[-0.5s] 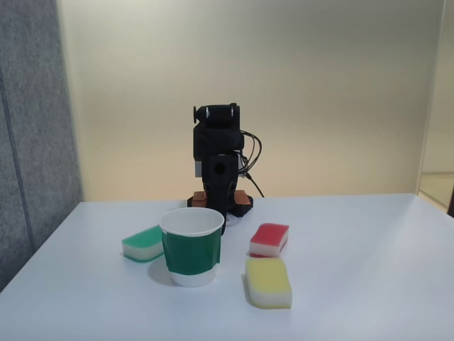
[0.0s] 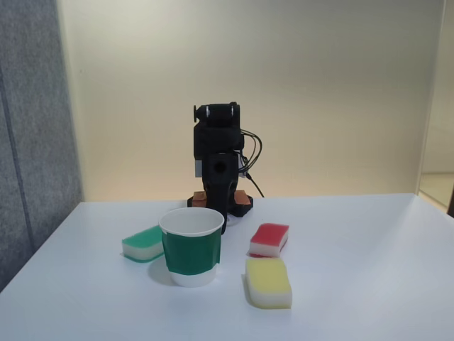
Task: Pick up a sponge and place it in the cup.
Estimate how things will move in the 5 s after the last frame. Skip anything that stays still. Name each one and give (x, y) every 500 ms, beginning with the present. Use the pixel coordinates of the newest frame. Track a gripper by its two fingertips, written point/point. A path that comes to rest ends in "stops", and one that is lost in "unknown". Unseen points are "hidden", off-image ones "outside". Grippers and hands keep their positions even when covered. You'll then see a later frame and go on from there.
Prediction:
red and white sponge: (269, 240) (269, 240) (269, 240) (269, 240) (269, 240) (269, 240) (269, 240) (272, 241) (279, 242) (268, 222) (260, 175)
black robot gripper: (221, 234)/(221, 230) (225, 223)/(223, 220) (228, 211)/(226, 209) (255, 210)/(252, 208) (278, 215)/(274, 213) (285, 224)/(266, 221) (291, 233)/(251, 228) (291, 241)/(258, 236) (286, 239)/(270, 236) (274, 227)/(260, 220) (261, 180)/(255, 175)

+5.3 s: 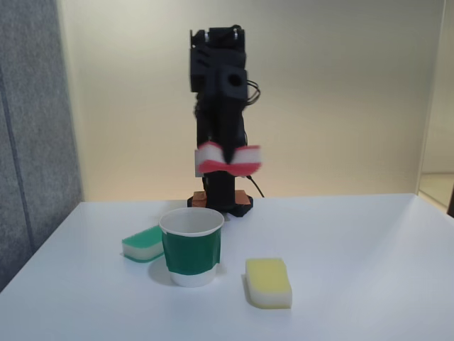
red and white sponge: (229, 159) (194, 175) (196, 192) (194, 209) (192, 226) (189, 243) stops
black robot gripper: (228, 163)/(227, 158) (192, 180)/(195, 174) (194, 196)/(196, 190) (207, 172)/(207, 168) (219, 148)/(218, 146) (231, 124)/(229, 124) (224, 141)/(223, 141) (225, 171)/(224, 170) (240, 186)/(238, 185) (257, 200)/(254, 198) (233, 232)/(231, 229)

